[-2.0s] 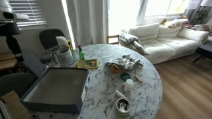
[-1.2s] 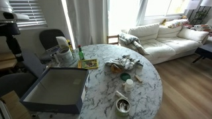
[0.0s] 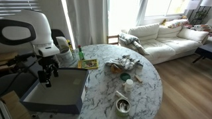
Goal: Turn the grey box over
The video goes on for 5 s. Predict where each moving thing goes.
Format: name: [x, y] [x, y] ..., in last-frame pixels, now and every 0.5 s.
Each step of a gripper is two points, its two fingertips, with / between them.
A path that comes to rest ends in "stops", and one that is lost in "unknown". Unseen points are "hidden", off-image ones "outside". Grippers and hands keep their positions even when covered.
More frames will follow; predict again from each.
grey box: [58, 89] [58, 89] [58, 89] [59, 87] [57, 87] [54, 85] [54, 82] [58, 81] [61, 82] [62, 83] [62, 85]
gripper: [50, 86]/[57, 77] [51, 101]/[59, 91] [51, 109]/[59, 101] [55, 108]/[57, 106] [54, 105]/[55, 104] [55, 93]/[55, 92] [61, 78]/[61, 78] [68, 69]/[68, 69] [71, 68]/[71, 68] [70, 67]/[71, 68] [65, 67]/[69, 74]

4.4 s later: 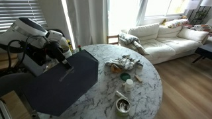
grey box: [62, 83] [62, 85] [62, 87] stops
gripper: [70, 67]/[71, 68] [66, 67]/[70, 73] [60, 68]/[66, 76] [57, 73]/[63, 79] [56, 68]/[61, 70] [58, 54]/[64, 55] [60, 52]/[66, 54] [70, 55]/[70, 55] [71, 66]/[66, 59] [70, 71]/[64, 61] [71, 75]/[65, 64]

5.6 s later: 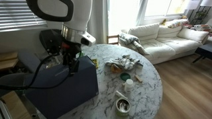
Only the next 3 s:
grey box: [62, 87] [61, 85] [61, 83] [61, 80] [61, 79] [62, 78] [63, 77]
gripper: [71, 77]/[65, 66] [67, 72]/[63, 62] [62, 65]/[58, 56] [57, 58]/[54, 50] [55, 57]/[53, 50] [58, 55]/[58, 48] [65, 42]/[65, 35]

